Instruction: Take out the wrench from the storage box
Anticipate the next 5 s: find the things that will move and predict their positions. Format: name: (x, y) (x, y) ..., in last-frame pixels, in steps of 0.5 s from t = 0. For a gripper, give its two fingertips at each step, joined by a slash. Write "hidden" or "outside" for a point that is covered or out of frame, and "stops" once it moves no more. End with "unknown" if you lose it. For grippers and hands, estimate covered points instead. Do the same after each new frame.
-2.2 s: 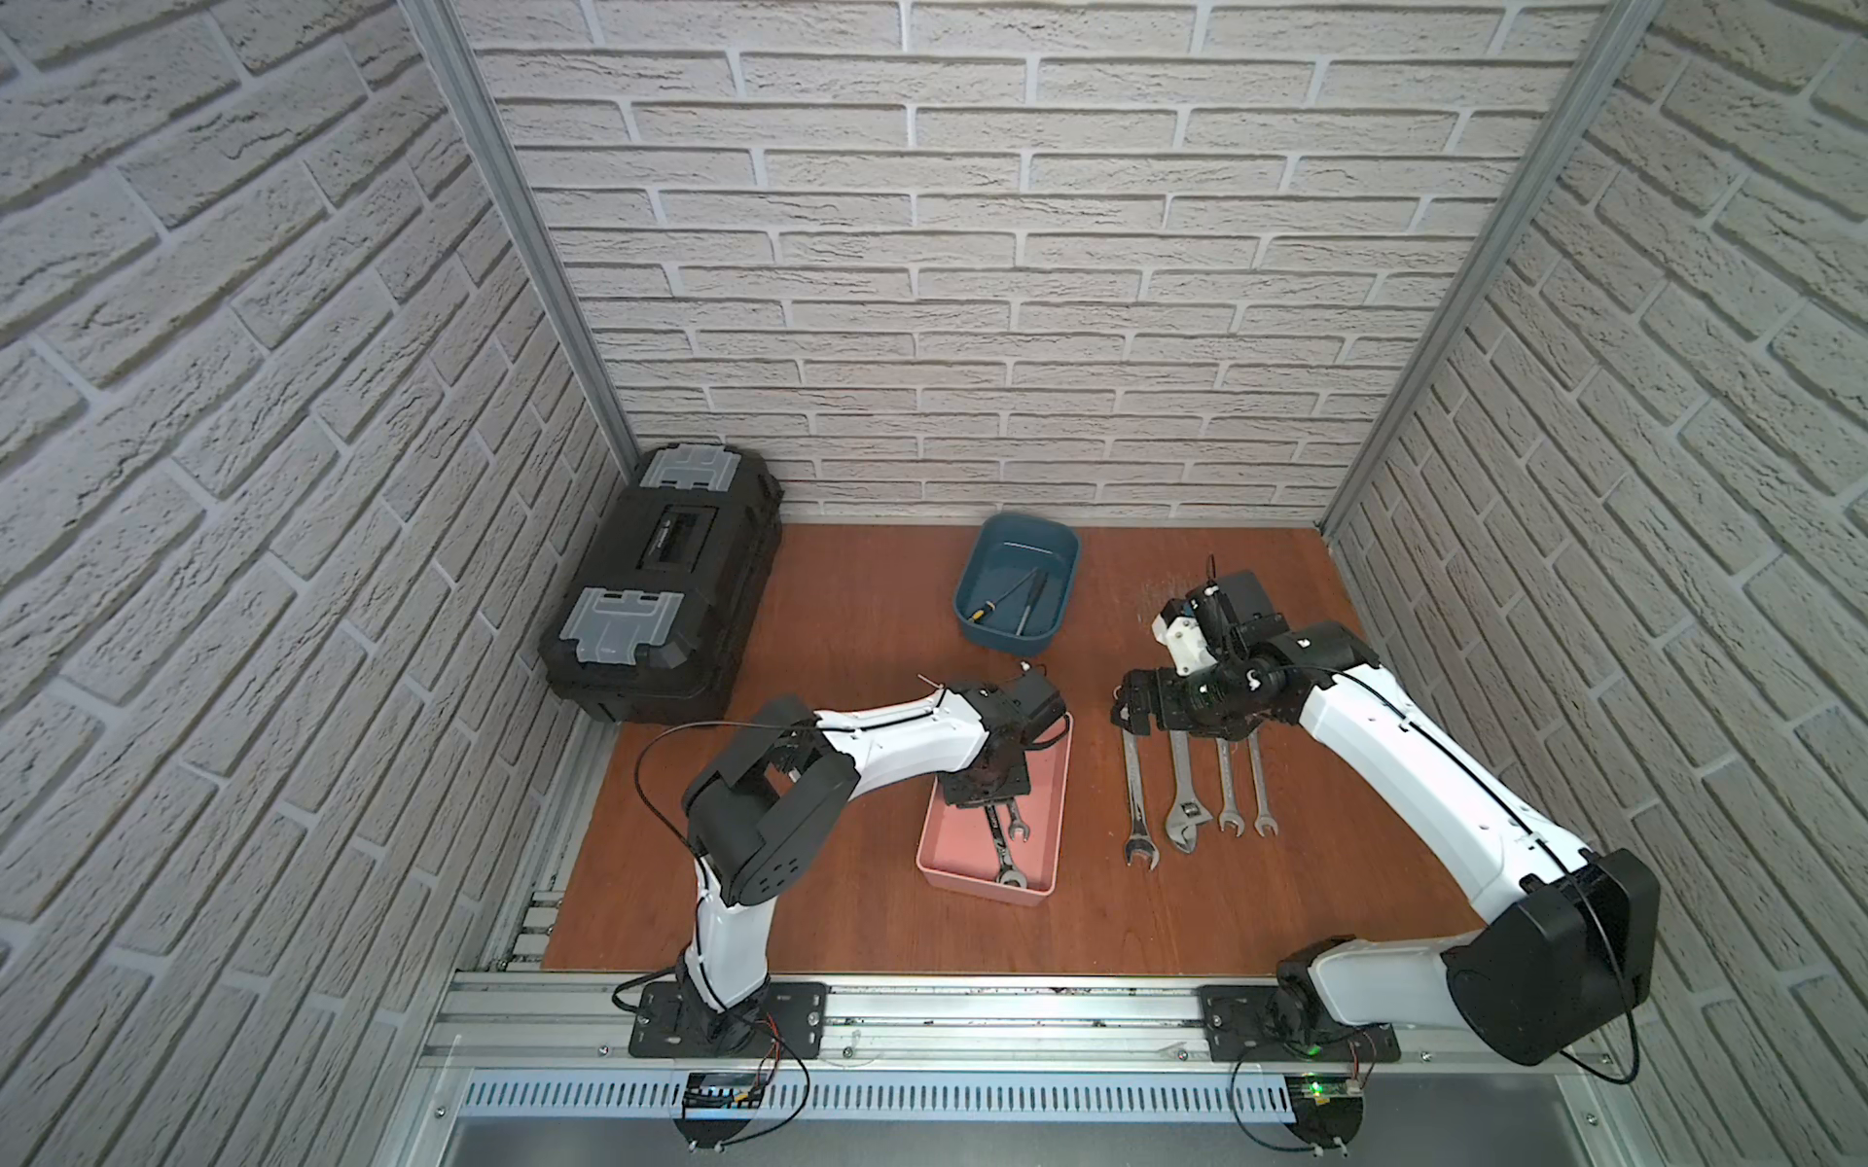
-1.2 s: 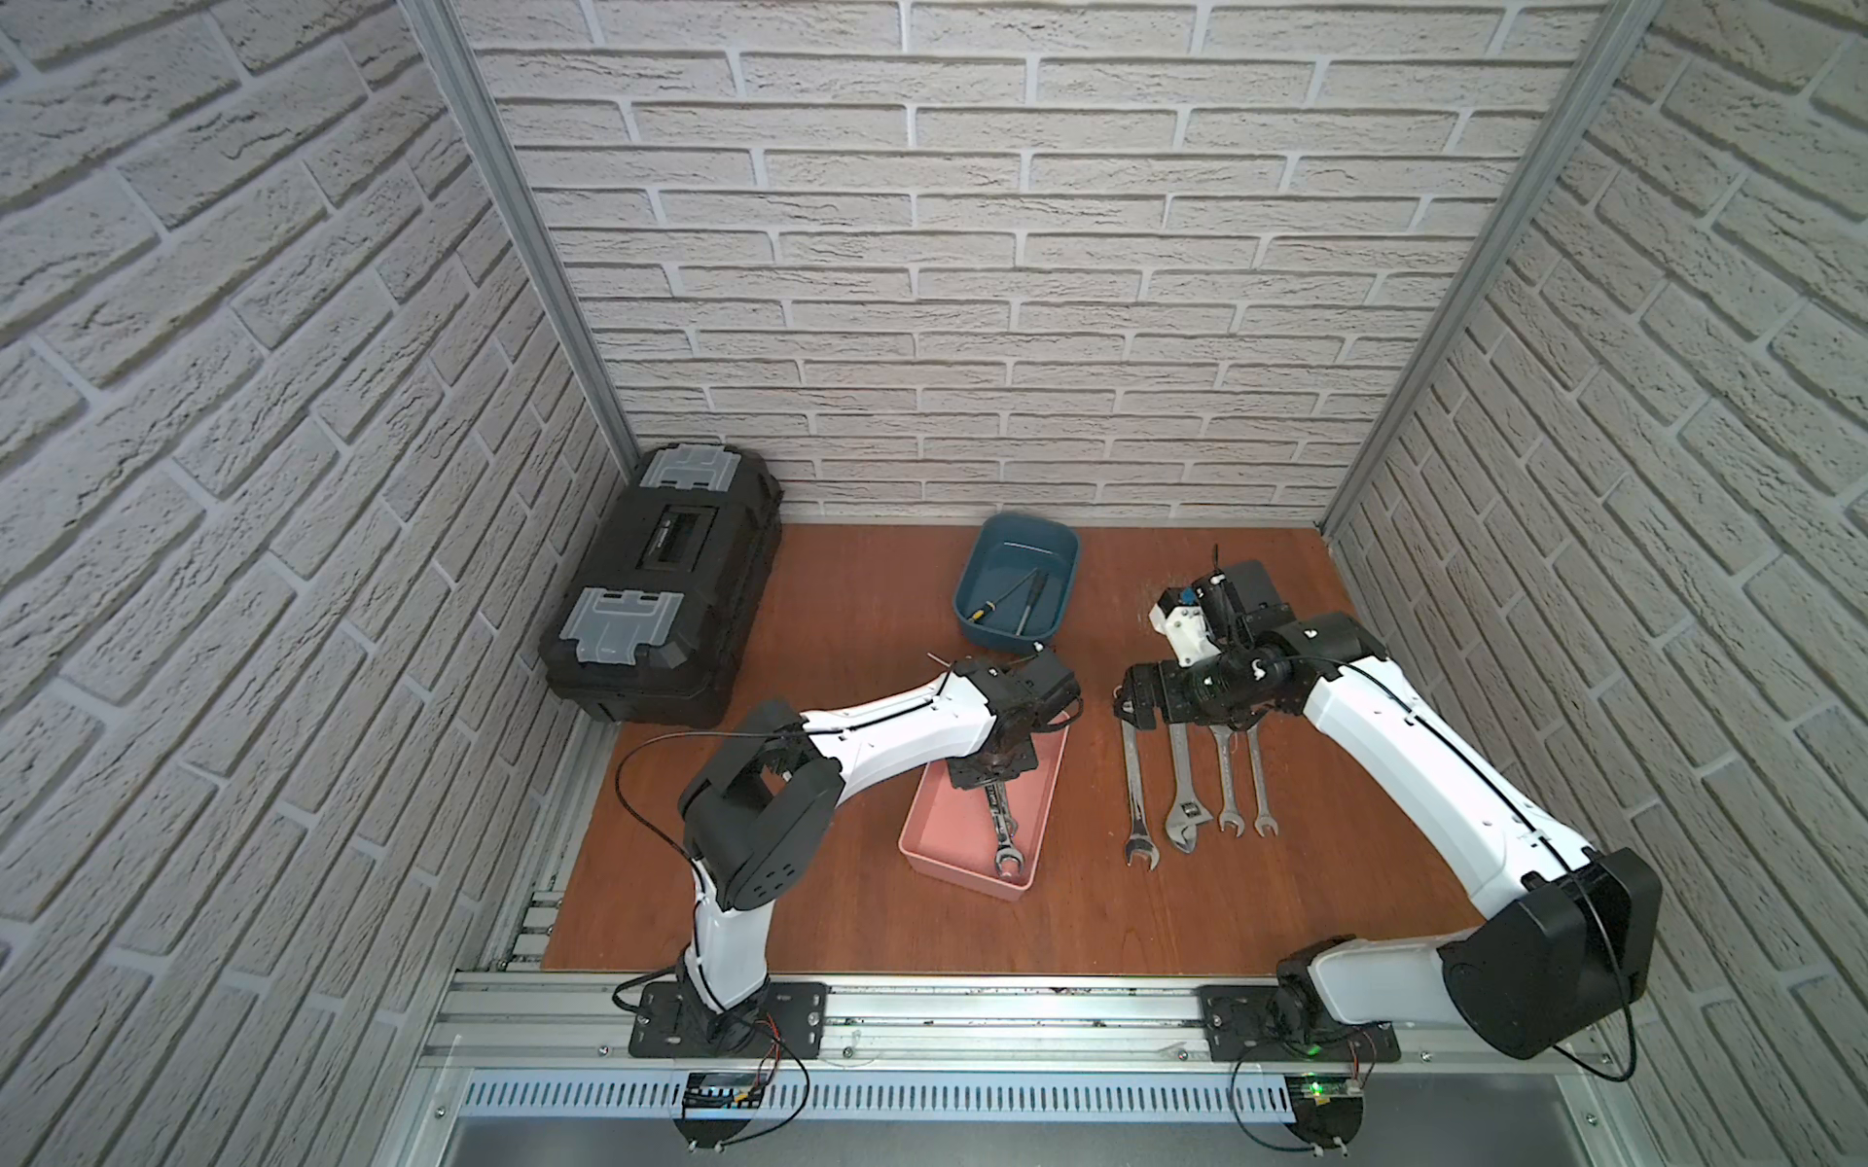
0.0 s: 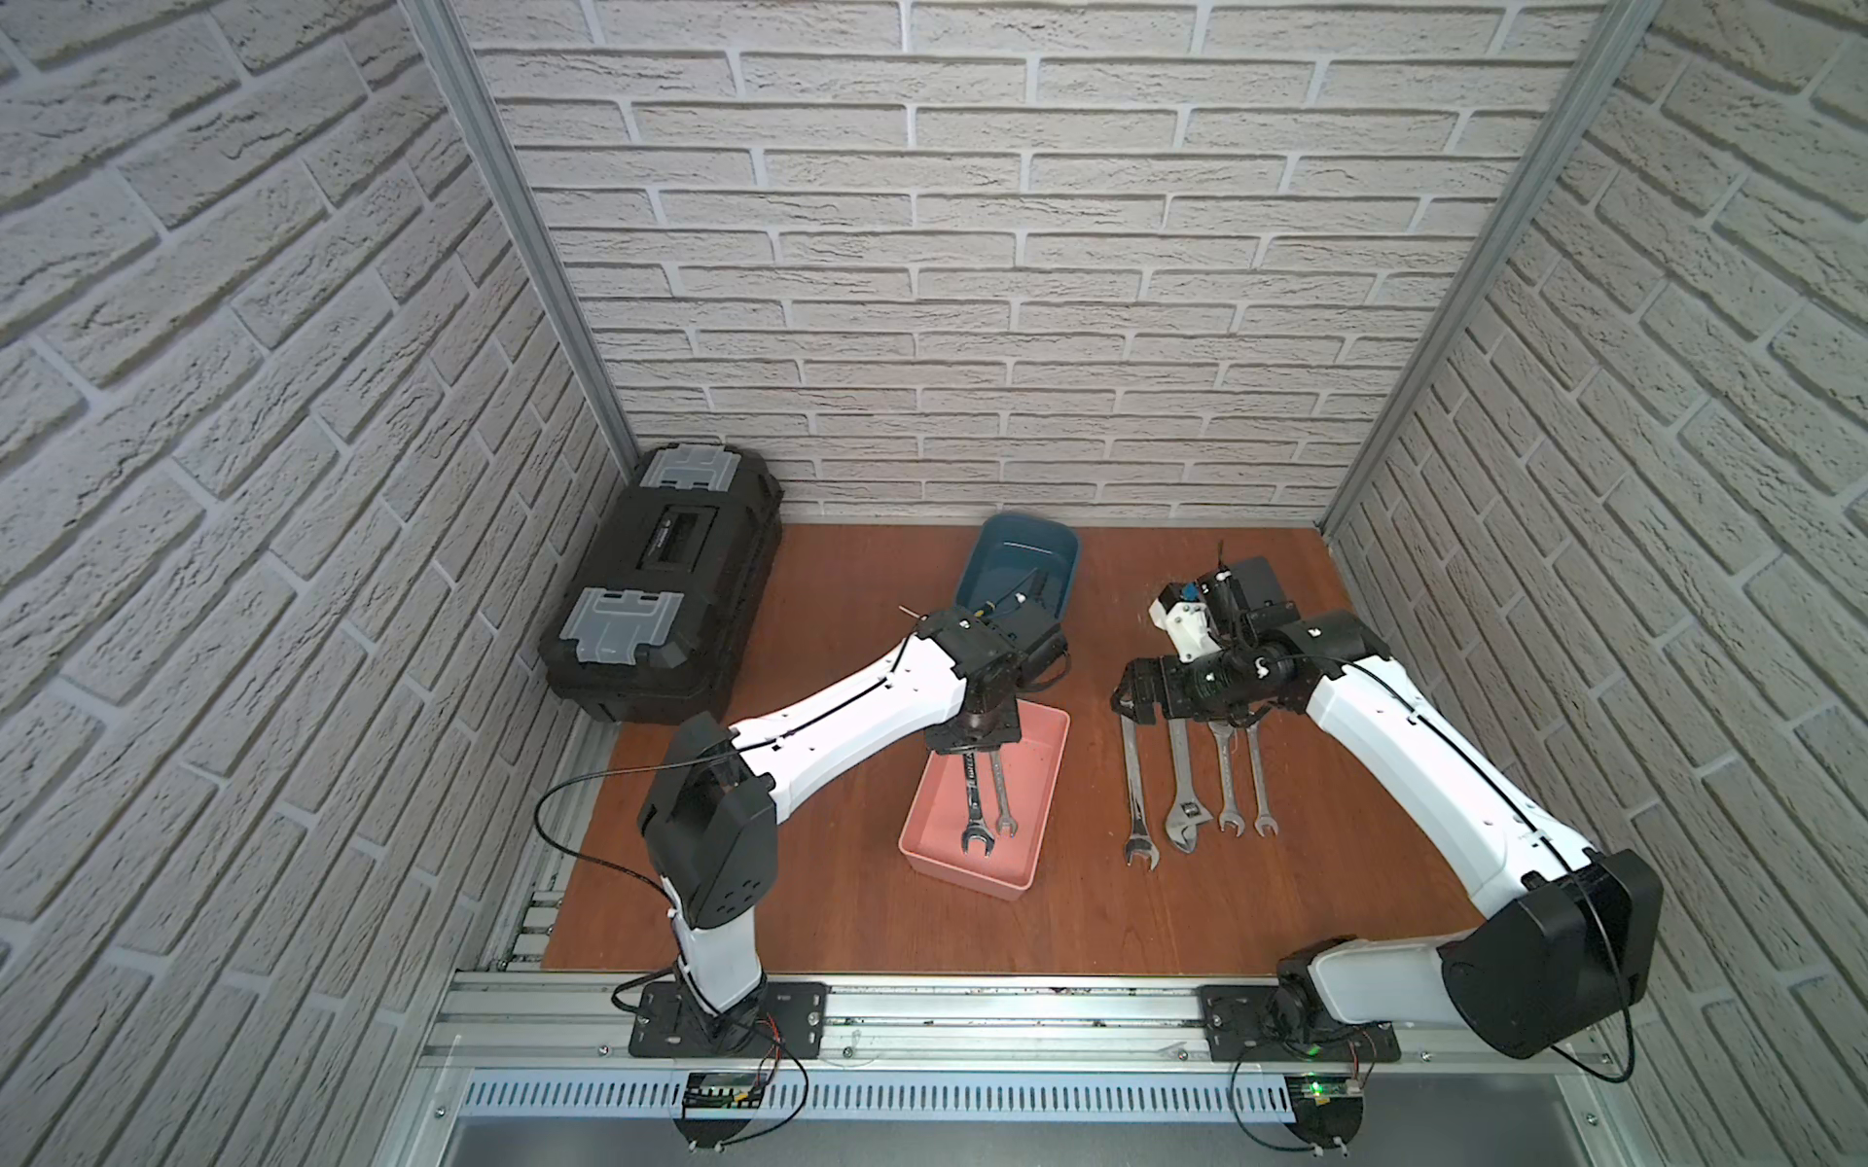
long silver wrench: (972, 782) (905, 763) (874, 771) stops
robot's left gripper: (961, 738)/(973, 736) (895, 722)/(907, 721) (868, 737)/(879, 737) (881, 758)/(892, 758) (874, 756)/(899, 756) (951, 725)/(985, 729) (982, 774)/(1013, 776) (988, 771)/(1015, 772) (981, 790)/(1008, 792) stops

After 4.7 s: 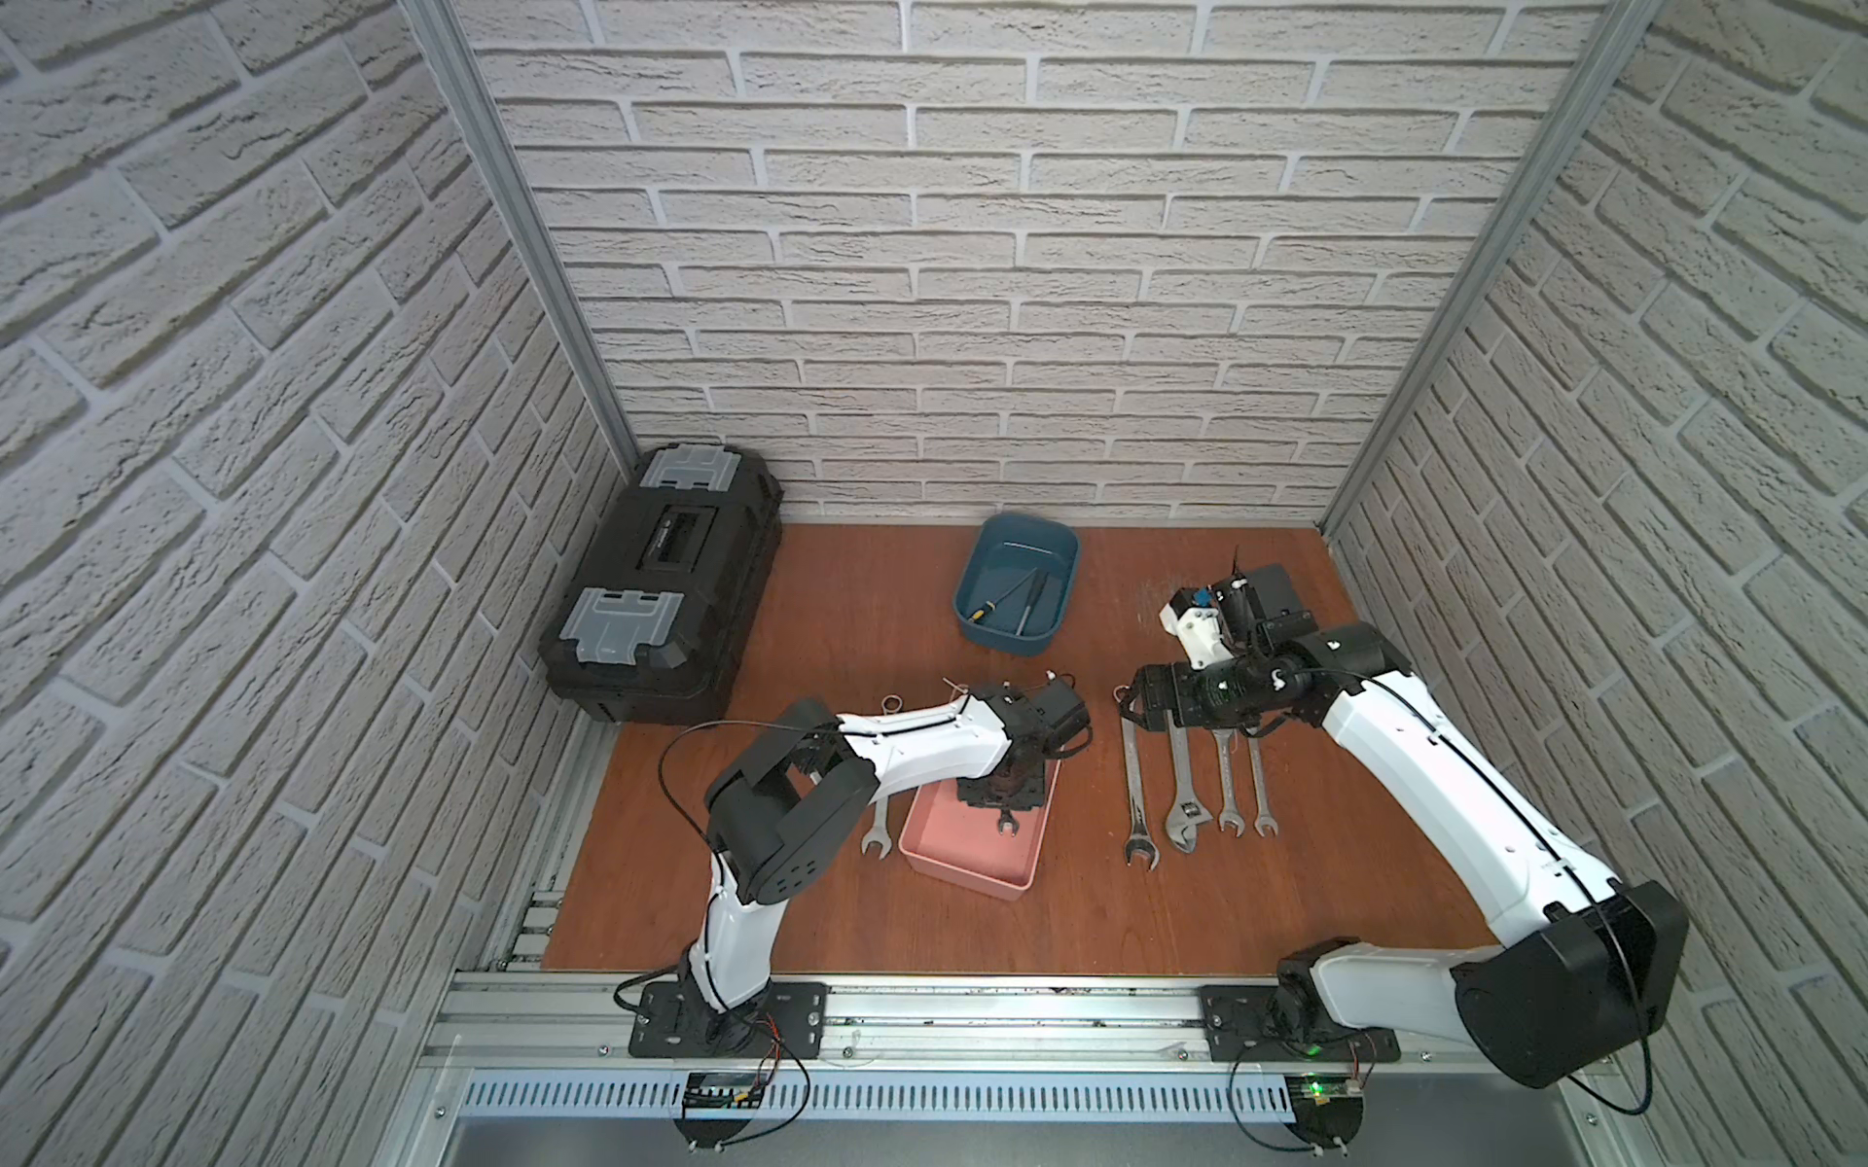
short silver wrench: (998, 782) (995, 785) (989, 811) (989, 813) (987, 813) (988, 805) (988, 788) (930, 750) (851, 752) stops
robot's left gripper: (989, 794)/(1013, 796) (990, 815)/(1003, 816) (987, 840)/(998, 841) (973, 811)/(996, 812) (979, 813)/(992, 814) (984, 810)/(993, 811) (986, 783)/(995, 785) (919, 732)/(930, 733) (835, 743)/(844, 743) (840, 761)/(849, 761) (829, 751)/(859, 752)

